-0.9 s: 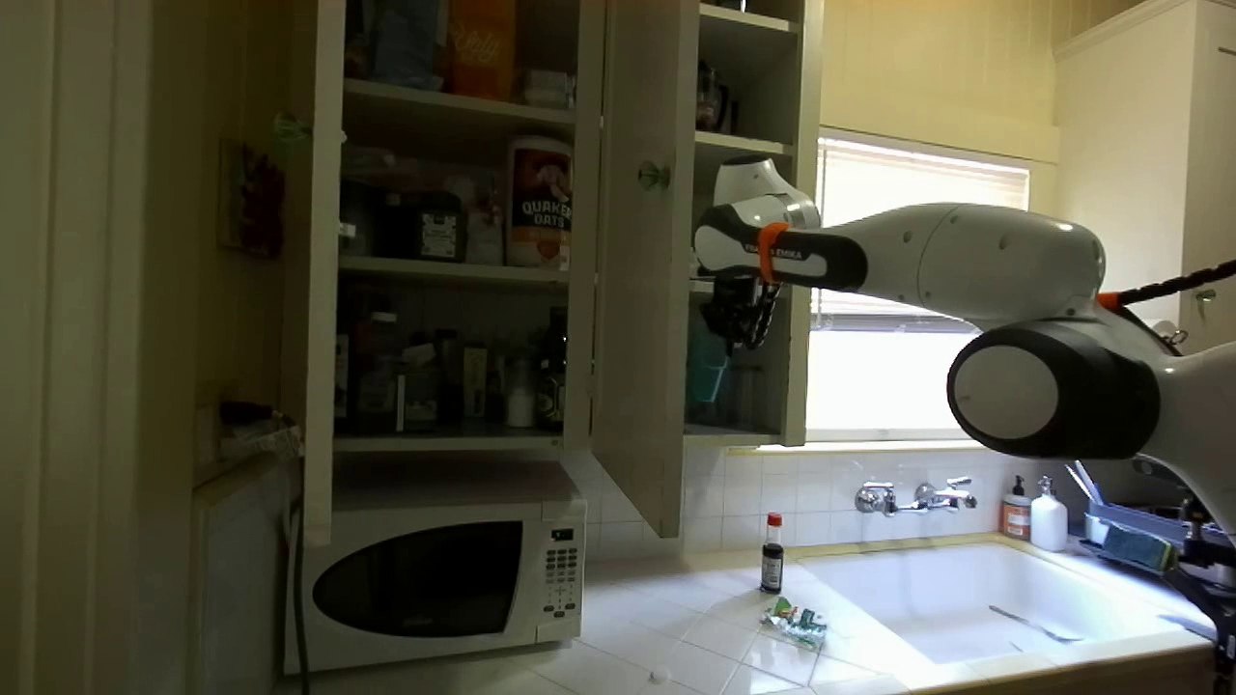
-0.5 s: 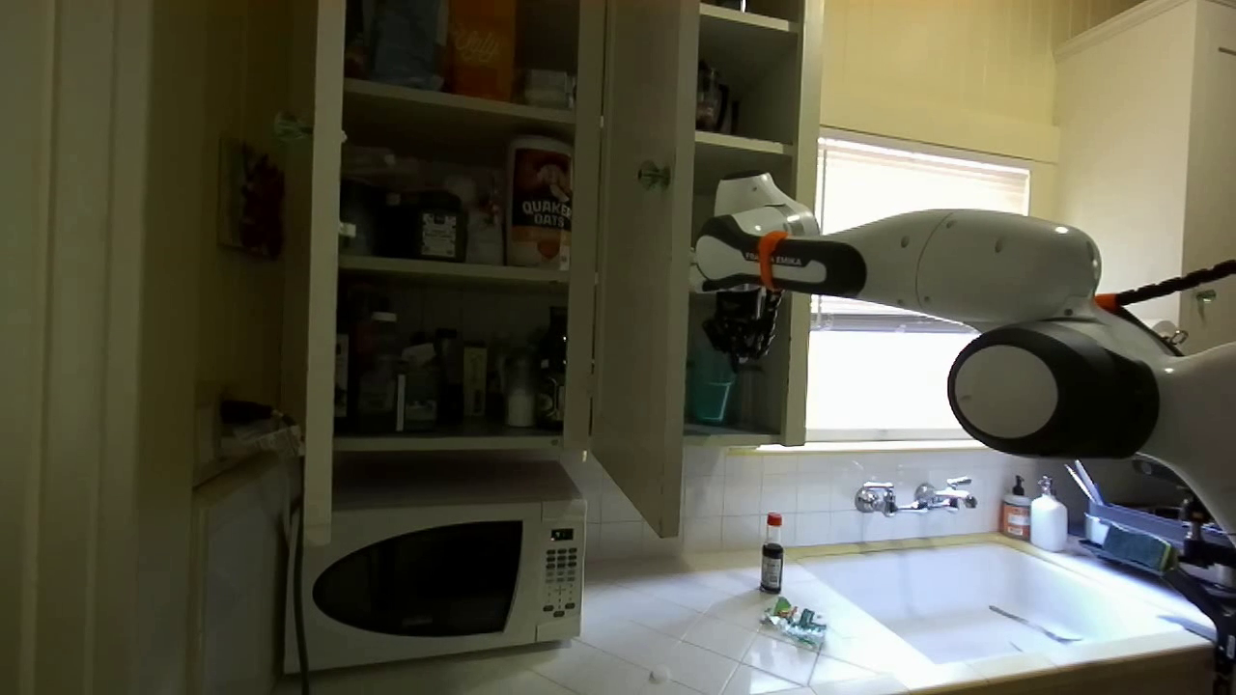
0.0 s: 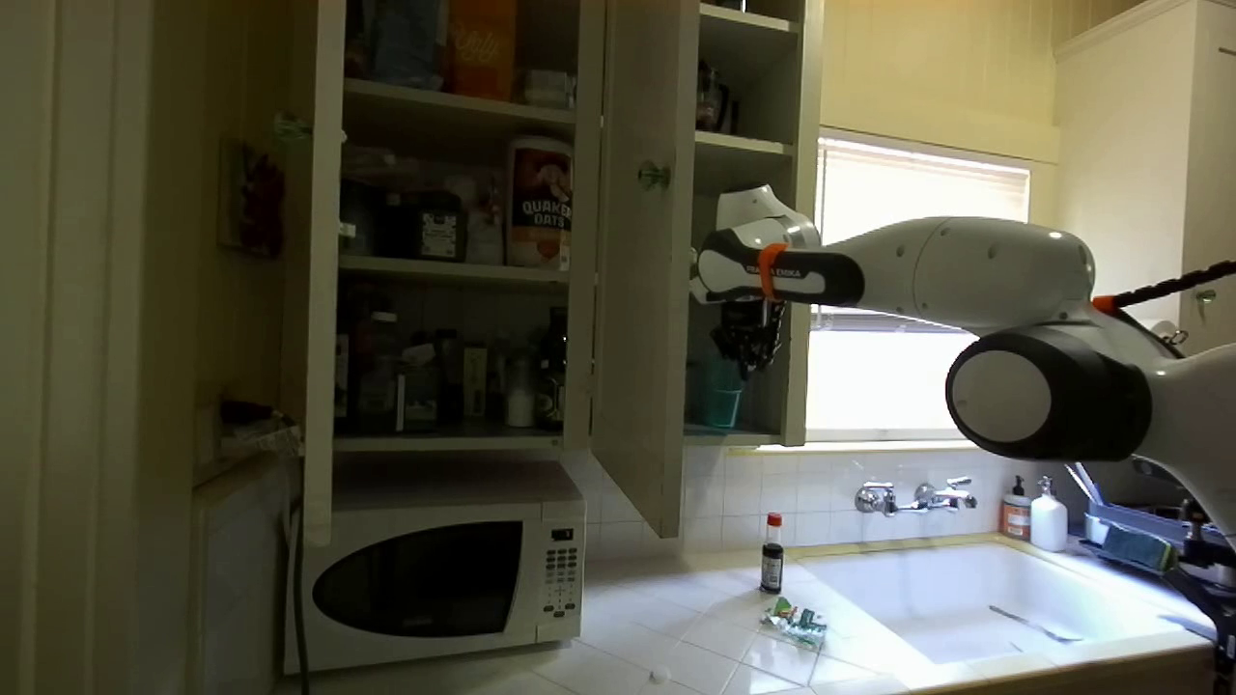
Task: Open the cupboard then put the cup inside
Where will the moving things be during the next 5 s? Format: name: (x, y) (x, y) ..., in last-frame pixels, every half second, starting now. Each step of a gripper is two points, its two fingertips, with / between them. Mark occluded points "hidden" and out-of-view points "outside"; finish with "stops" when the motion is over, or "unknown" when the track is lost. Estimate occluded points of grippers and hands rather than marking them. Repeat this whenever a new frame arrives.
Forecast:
gripper: (744, 377)/(747, 378) (743, 376)/(746, 377) (742, 382)/(745, 382) (740, 383)/(743, 384) (731, 377)/(752, 384) (740, 380)/(742, 381) (740, 376)/(742, 377) (737, 380)/(740, 381) (728, 374)/(750, 382) (722, 358)/(761, 373) (722, 328)/(761, 343)

